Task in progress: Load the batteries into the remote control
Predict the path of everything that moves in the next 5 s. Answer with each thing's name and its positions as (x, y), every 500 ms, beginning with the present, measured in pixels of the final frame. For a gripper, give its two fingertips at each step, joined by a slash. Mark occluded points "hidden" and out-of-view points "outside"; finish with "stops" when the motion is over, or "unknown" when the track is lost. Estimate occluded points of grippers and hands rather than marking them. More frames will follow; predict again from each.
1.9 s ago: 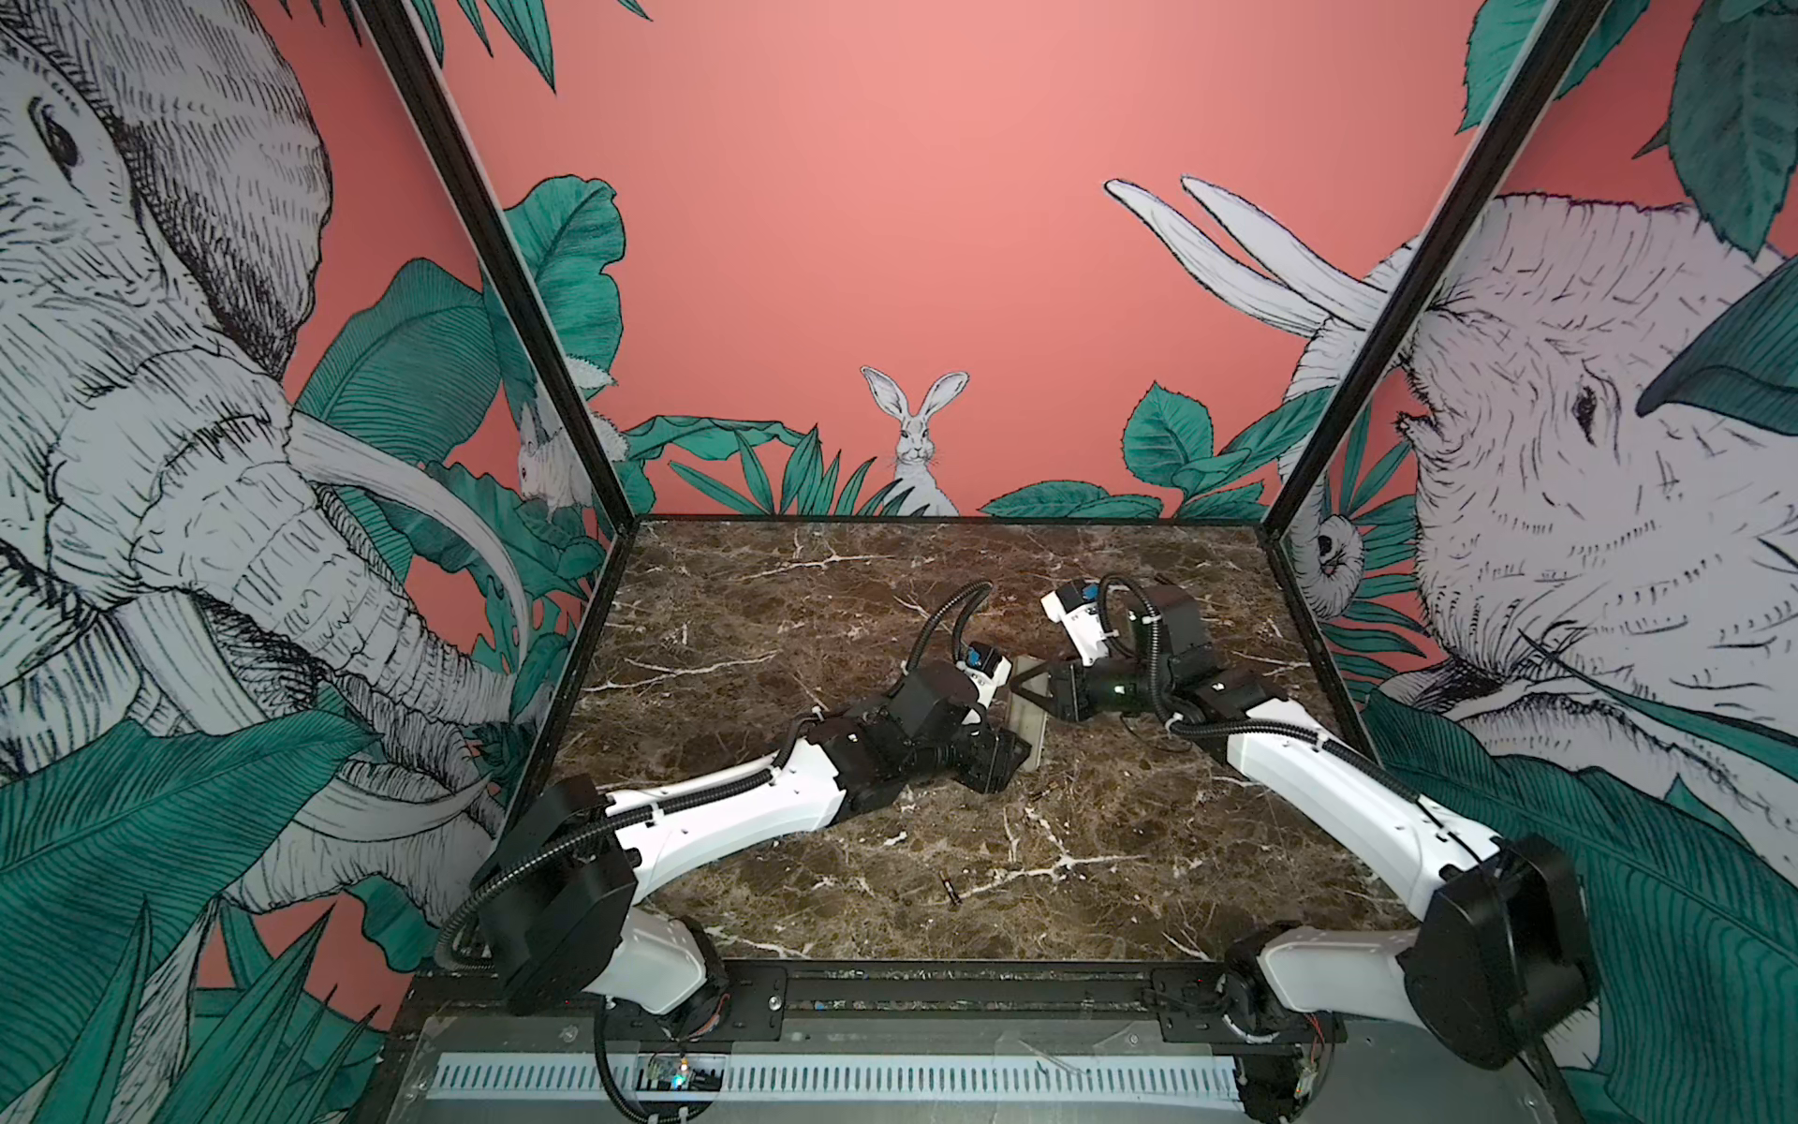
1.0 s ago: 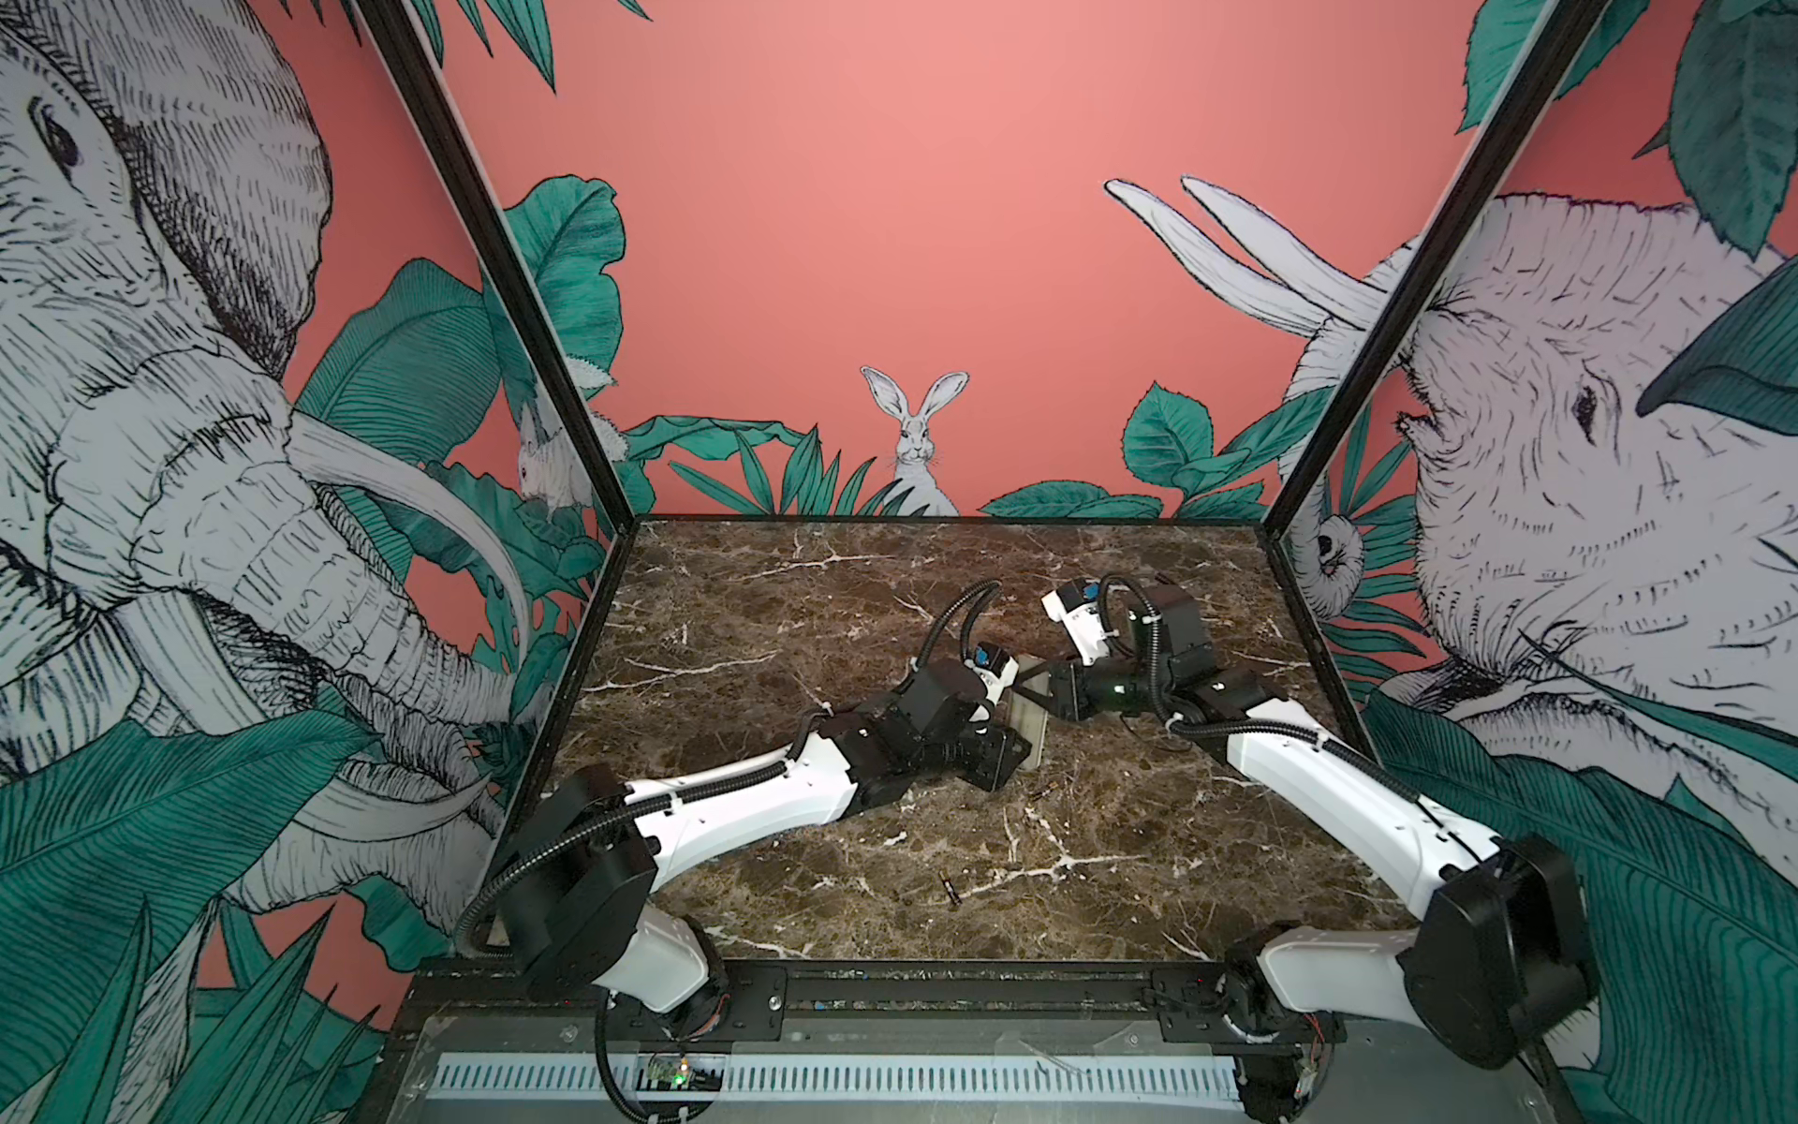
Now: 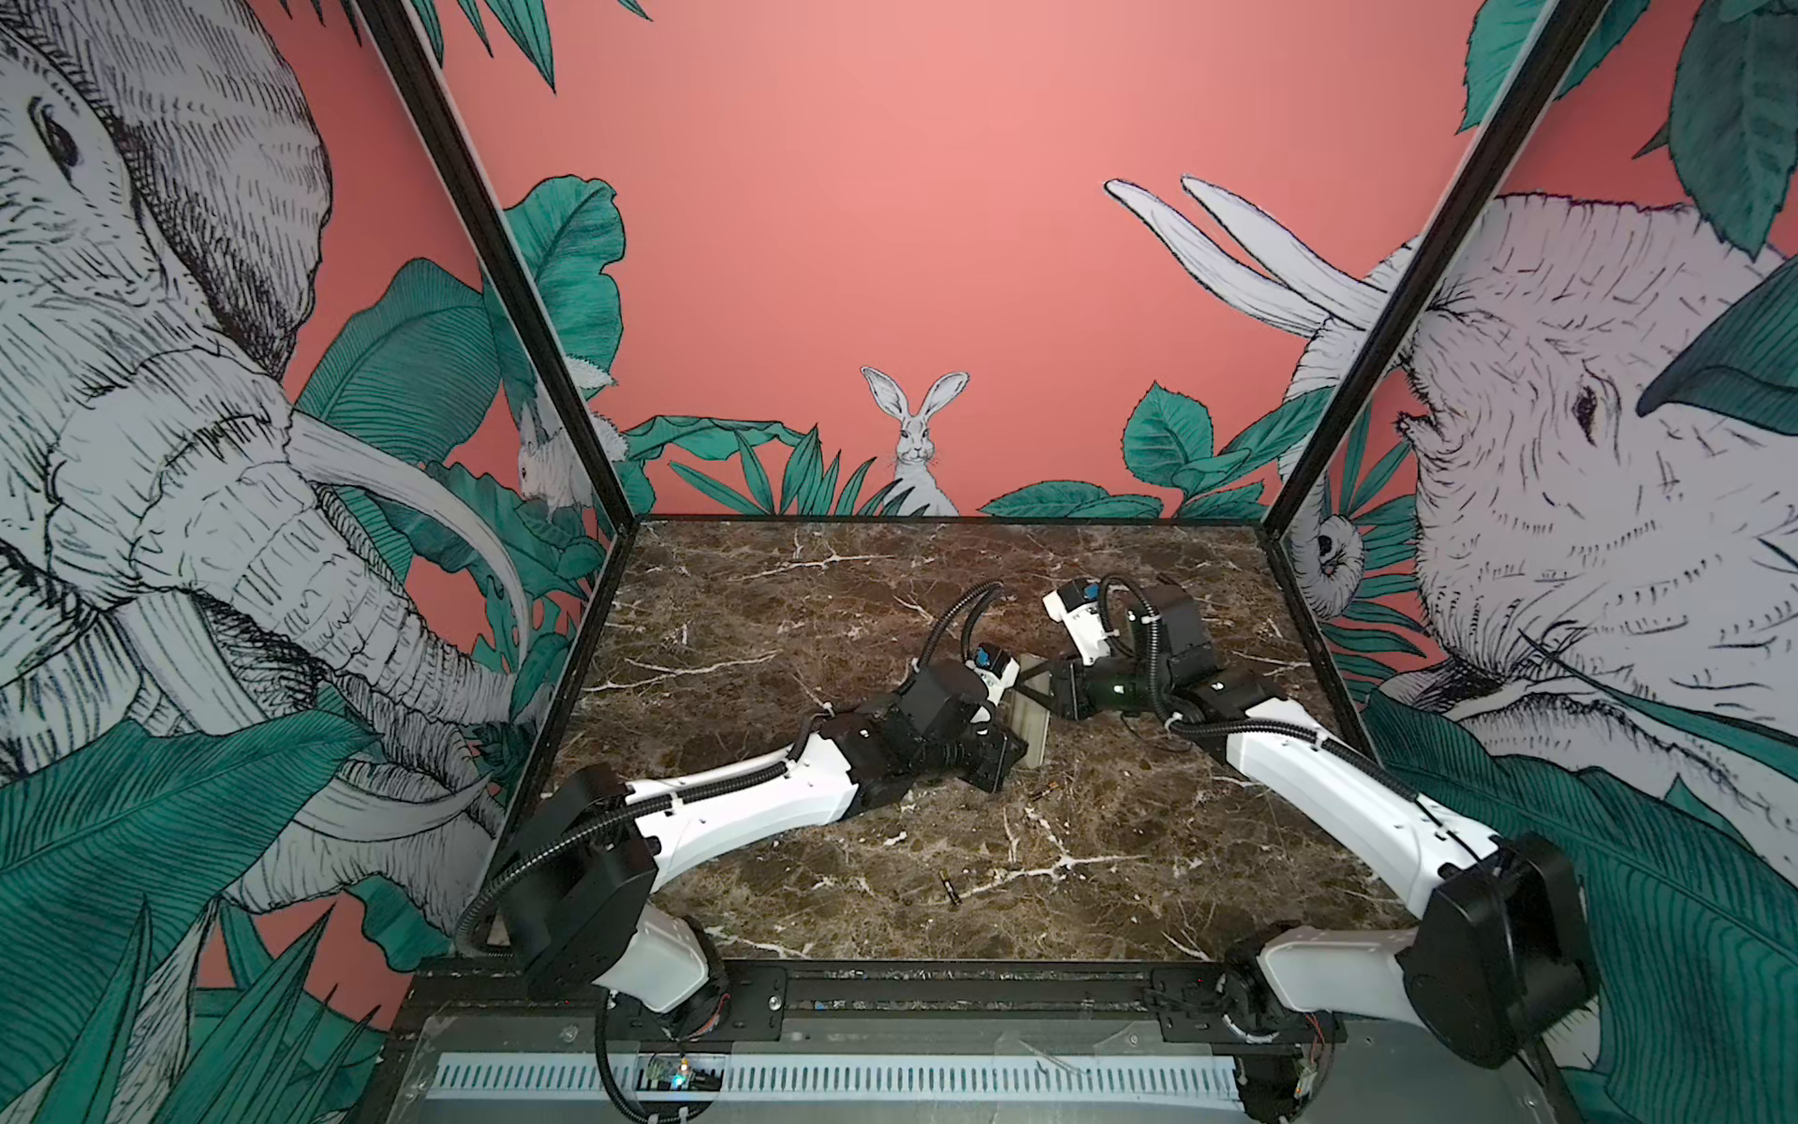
grey remote control: (1028, 711) (1028, 711) (1037, 704) (1049, 695) (1061, 701) (1073, 715) (1084, 722) (1093, 722) (1104, 722) (1079, 719) (1060, 716)
orange and black battery: hidden hidden hidden (1045, 708) (1052, 718) (1064, 732) (1076, 737) (1082, 736) (1093, 736) (1070, 733) (1051, 731)
left gripper: (1014, 736)/(1023, 745) (1012, 736)/(1020, 745) (993, 742)/(1002, 750) (968, 750)/(979, 758) (940, 774)/(955, 782) (922, 805)/(942, 811) (952, 825)/(972, 821) (1000, 823)/(1023, 806) (972, 837)/(994, 821) (938, 882)/(958, 868) (938, 890)/(958, 878)
right gripper: (1017, 674)/(1014, 688) (1017, 674)/(1014, 688) (1026, 668)/(1023, 682) (1038, 658)/(1035, 672) (1051, 664)/(1047, 678) (1065, 678)/(1059, 692) (1078, 683)/(1073, 697) (1090, 683)/(1084, 697) (1101, 683)/(1096, 697) (1079, 680)/(1073, 694) (1062, 680)/(1056, 694)

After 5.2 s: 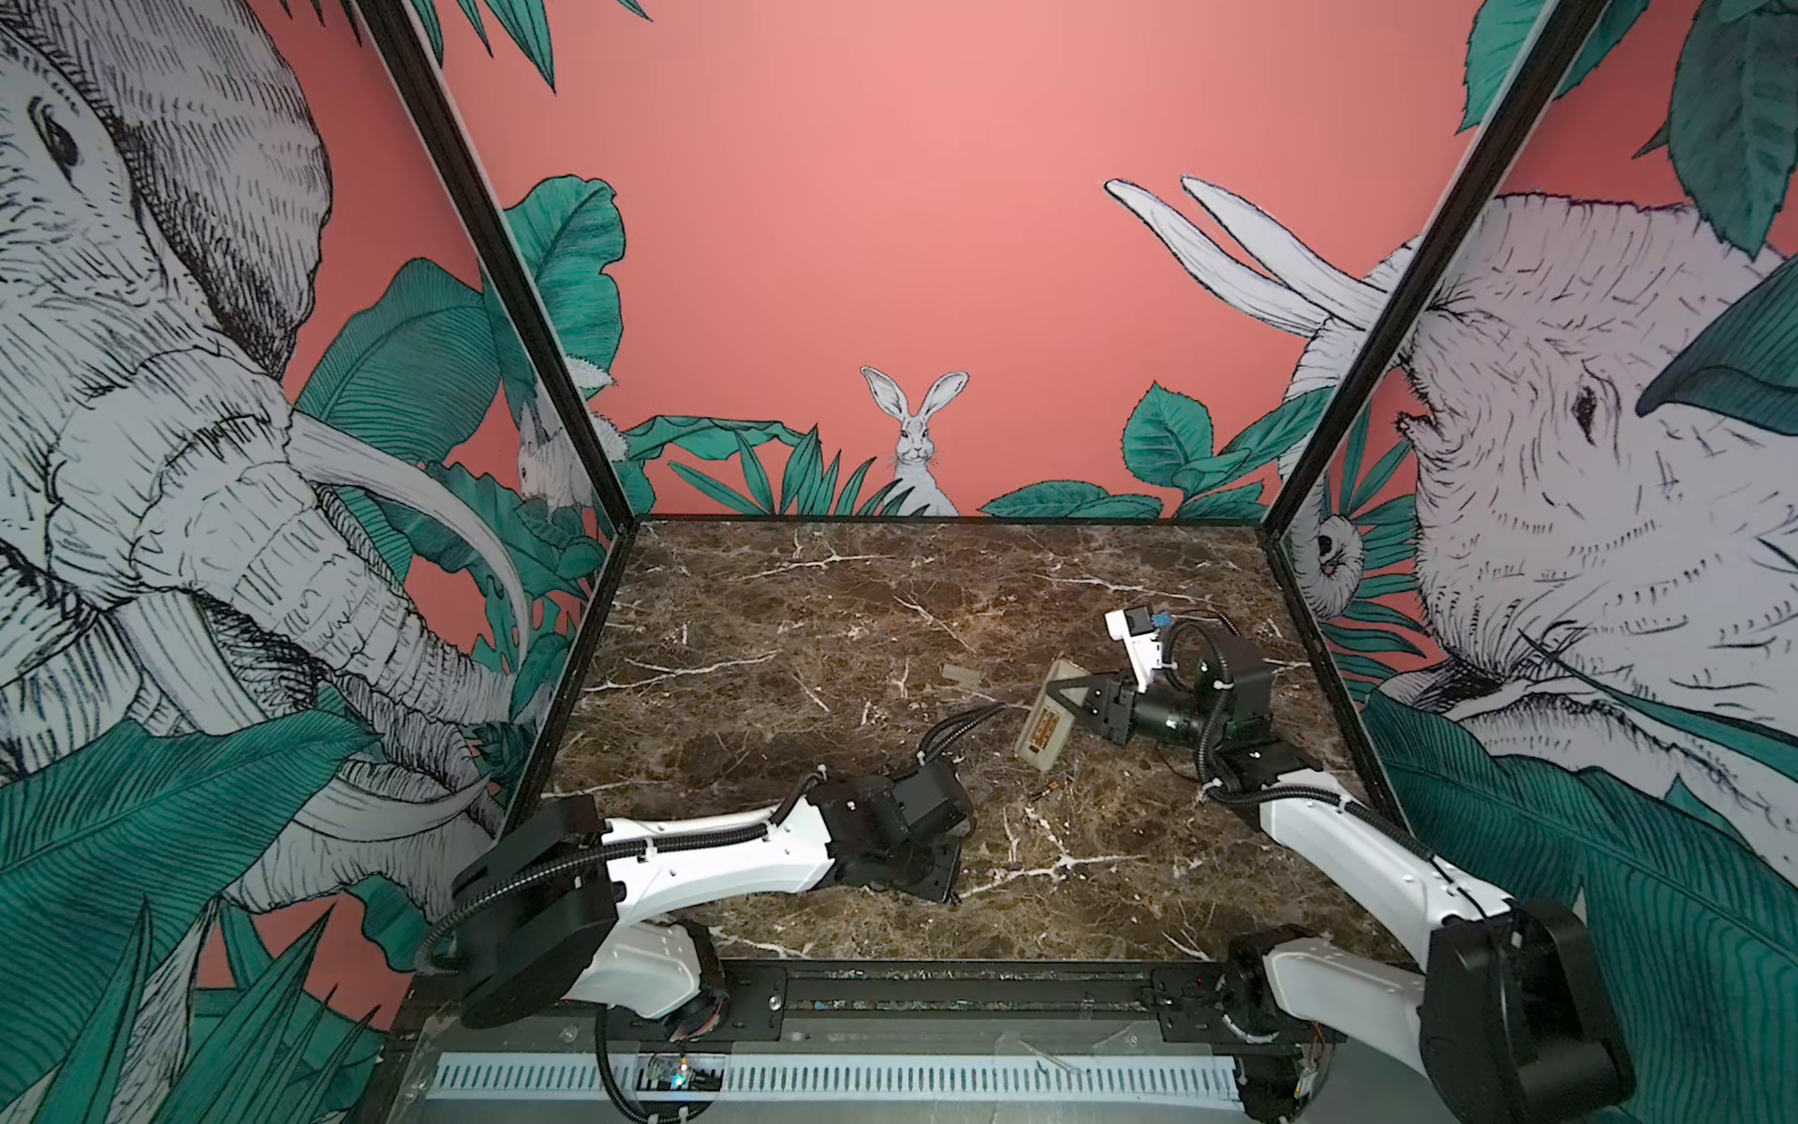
left gripper: (938, 894)/(958, 882) (939, 894)/(959, 883) (942, 895)/(962, 885) (946, 896)/(966, 885) (948, 896)/(963, 888) (950, 894)/(962, 888) (954, 883)/(965, 877) (958, 871)/(969, 865) (963, 849)/(973, 845) (973, 797)/(981, 800) (1023, 744)/(1031, 750)

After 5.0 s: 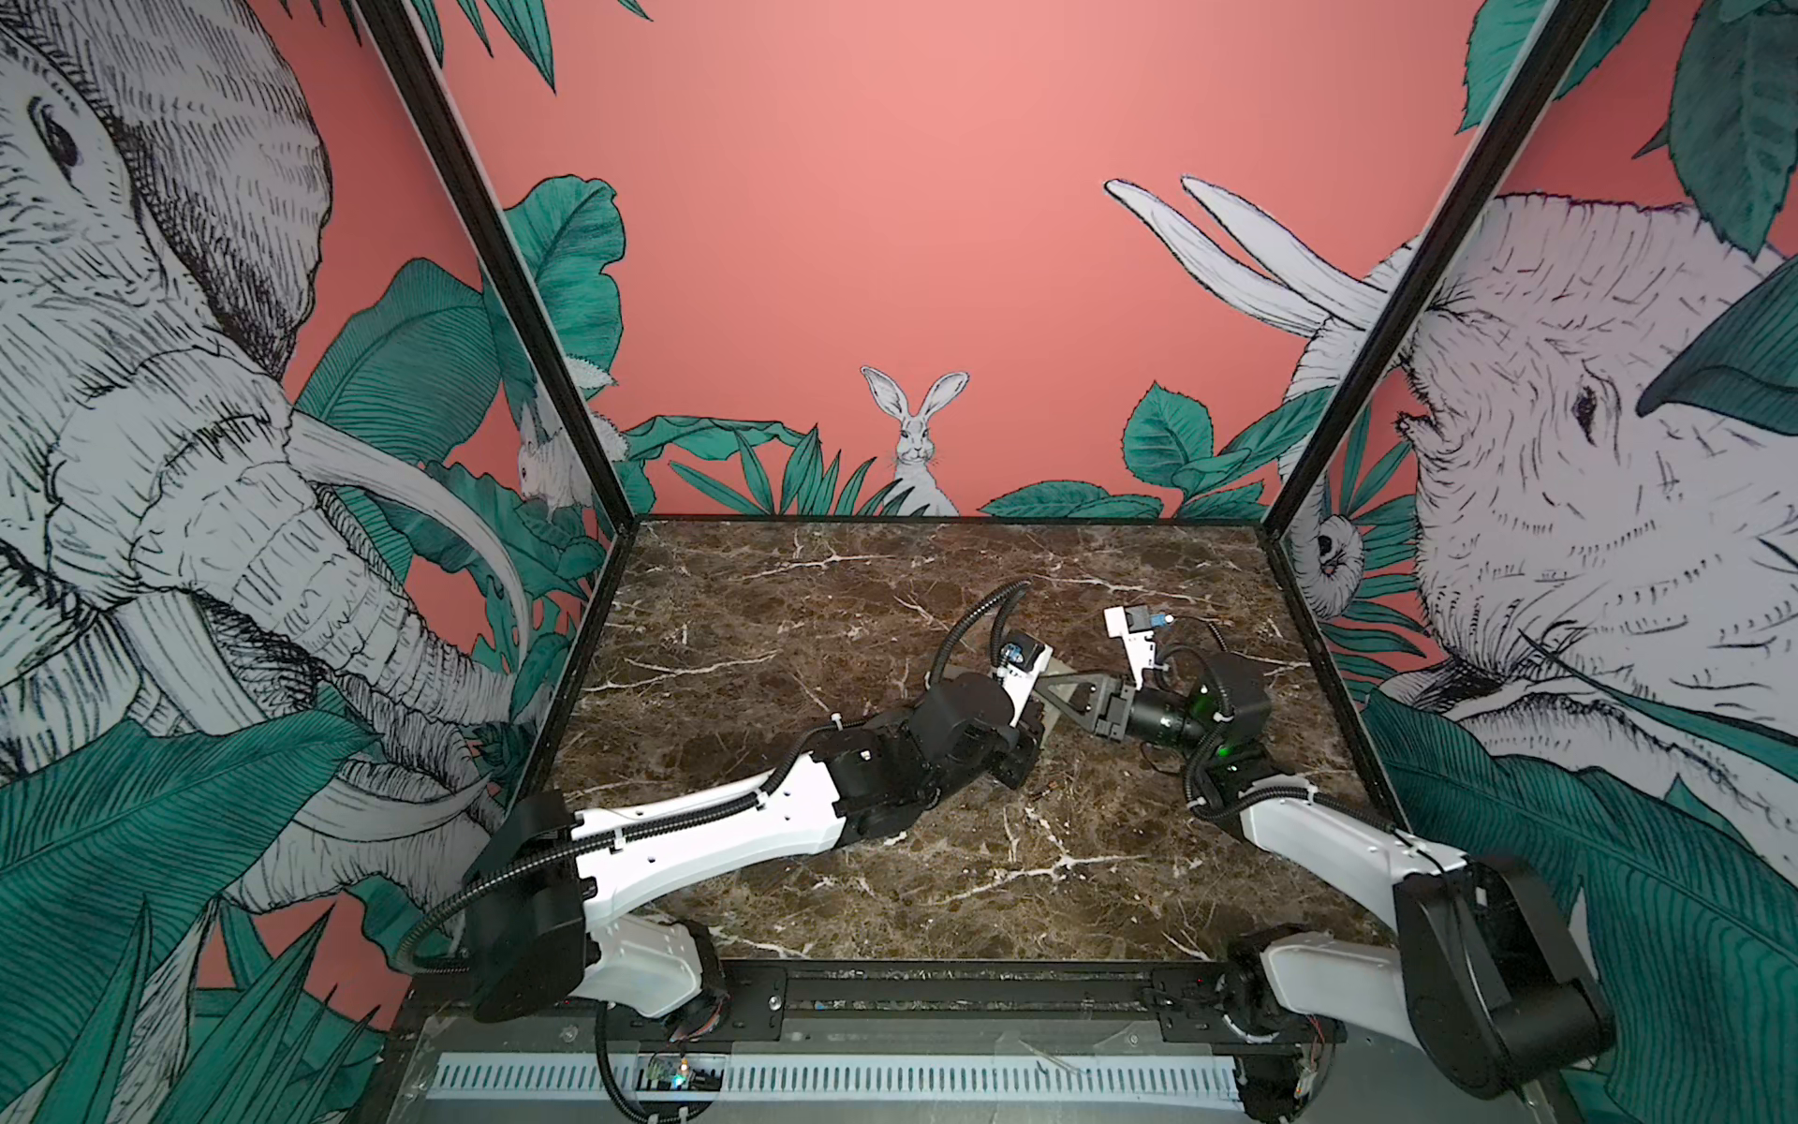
grey remote control: (1034, 714) (1034, 714) (1034, 714) (1034, 714) (1034, 714) (1034, 714) (1034, 714) (1034, 717) (1031, 722) (1025, 733) (1012, 744)
left gripper: (1023, 745)/(1031, 750) (1027, 740)/(1036, 746) (1028, 739)/(1037, 745) (1027, 740)/(1035, 746) (1025, 742)/(1034, 747) (1024, 744)/(1033, 750) (1021, 749)/(1030, 755) (1017, 756)/(1025, 762) (1011, 762)/(1020, 767) (980, 778)/(989, 781) (979, 772)/(990, 772)
right gripper: (1042, 677)/(1037, 691) (1042, 675)/(1037, 689) (1042, 674)/(1037, 688) (1042, 674)/(1037, 688) (1042, 674)/(1037, 688) (1042, 674)/(1037, 688) (1042, 675)/(1037, 689) (1042, 677)/(1037, 691) (1039, 680)/(1034, 694) (1028, 691)/(1025, 705) (1015, 702)/(1012, 716)

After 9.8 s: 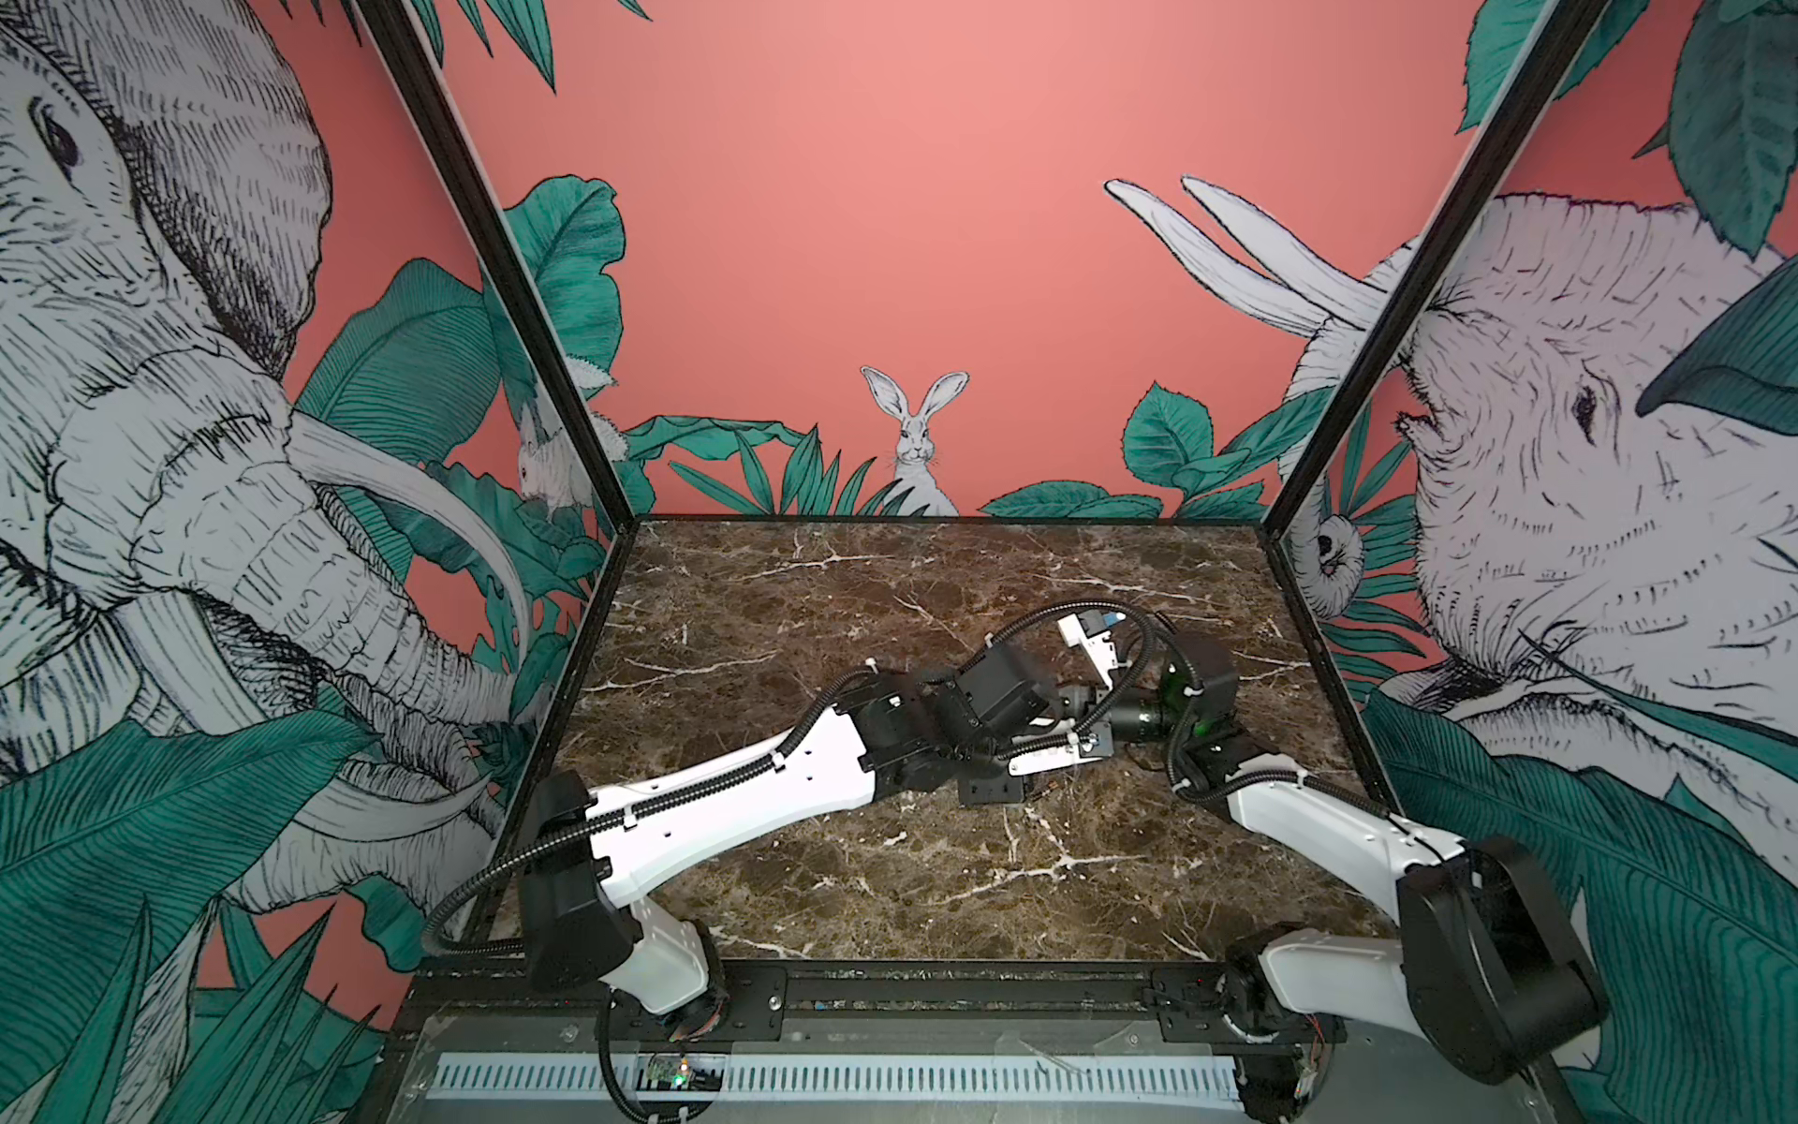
grey remote control: (1011, 745) (1011, 745) (1048, 733) (1085, 721) (1112, 722) stops
left gripper: (1003, 778)/(1014, 778) (1000, 778)/(1011, 778) (997, 788)/(1008, 786) (994, 797)/(1005, 793) (1008, 786)/(1019, 778) (1029, 781)/(1038, 772) (1036, 785)/(1044, 777) (1039, 789)/(1047, 780) (1036, 790)/(1044, 782) (1010, 795)/(1018, 787) (984, 800)/(992, 792)
right gripper: (1014, 702)/(1011, 717) (1014, 702)/(1011, 717) (1053, 693)/(1048, 706) (1092, 684)/(1085, 695) (1120, 685)/(1112, 697) stops

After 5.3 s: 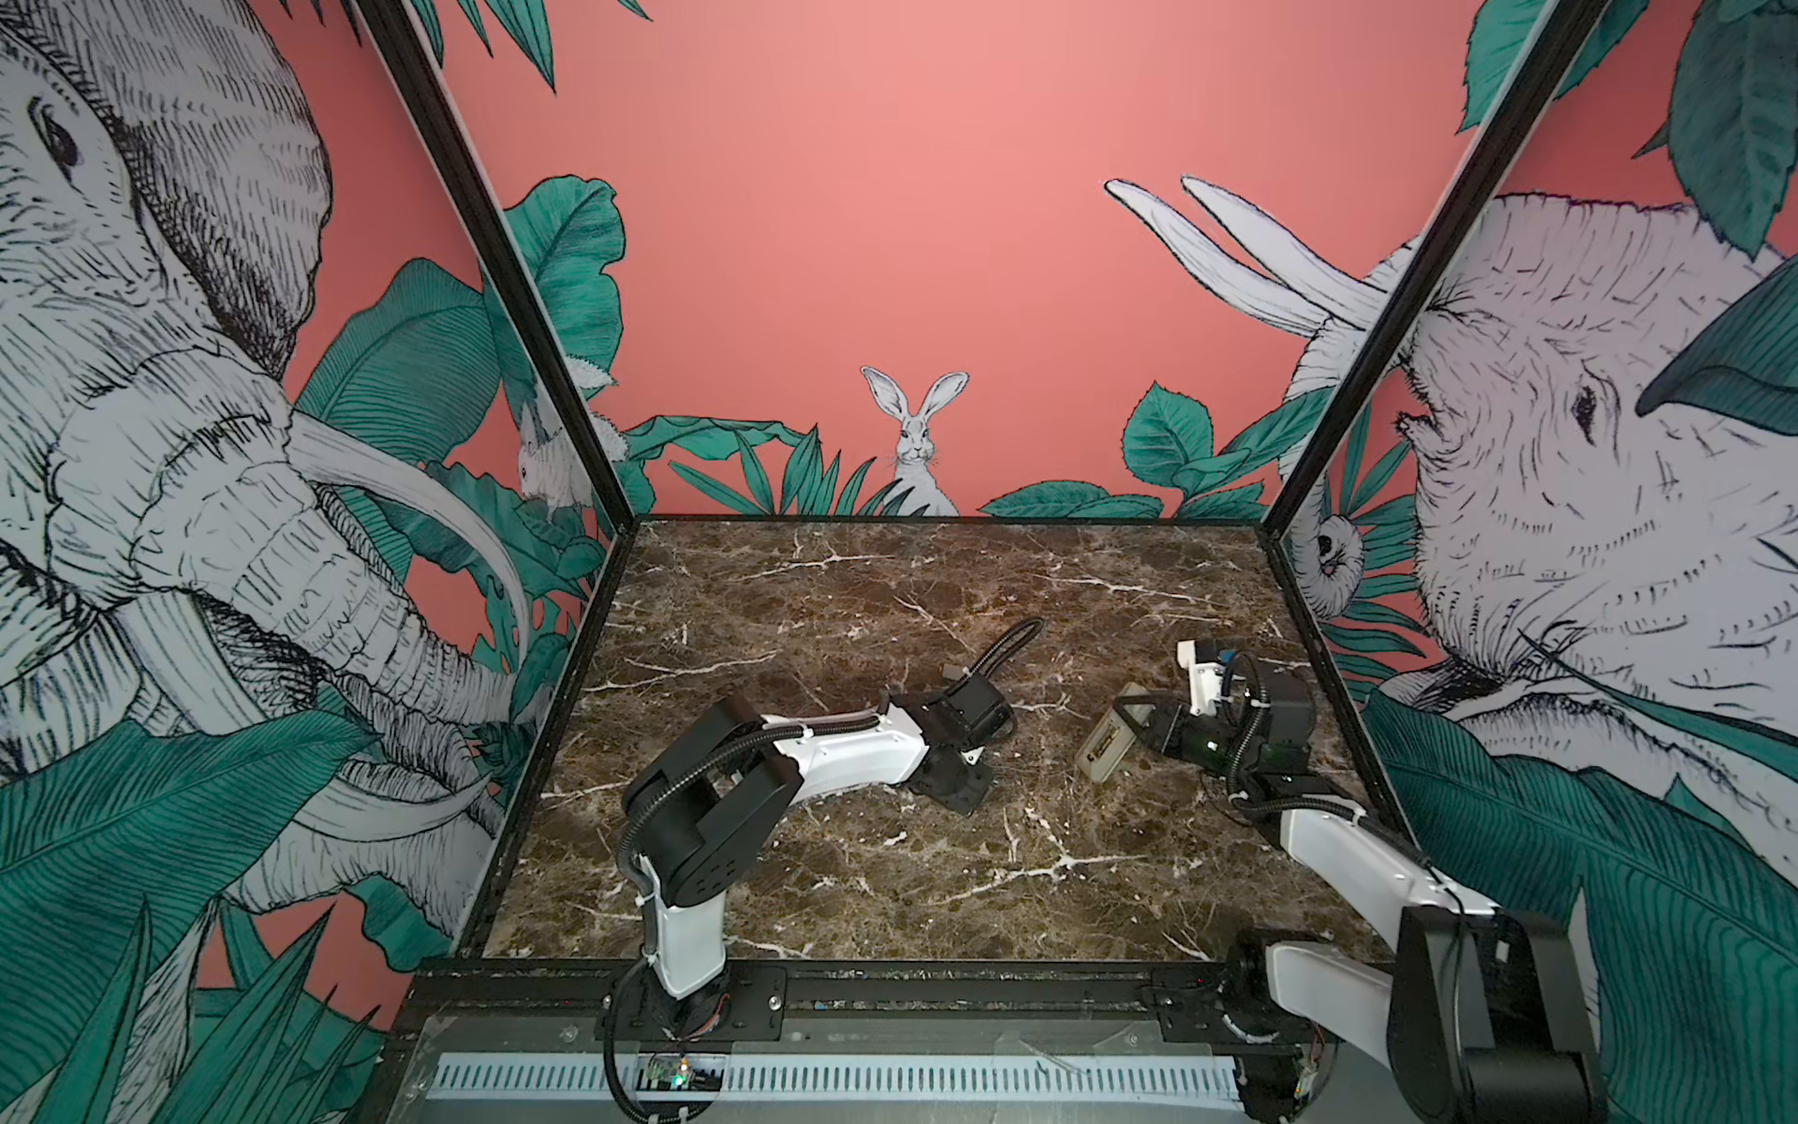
left gripper: (966, 804)/(975, 795) (964, 806)/(972, 798) (958, 795)/(966, 787) (963, 799)/(972, 790) (952, 804)/(960, 796) (924, 809)/(935, 800) (913, 808)/(930, 795) (909, 795)/(932, 779) (901, 794)/(928, 783) (899, 806)/(927, 803) (902, 818)/(930, 818)

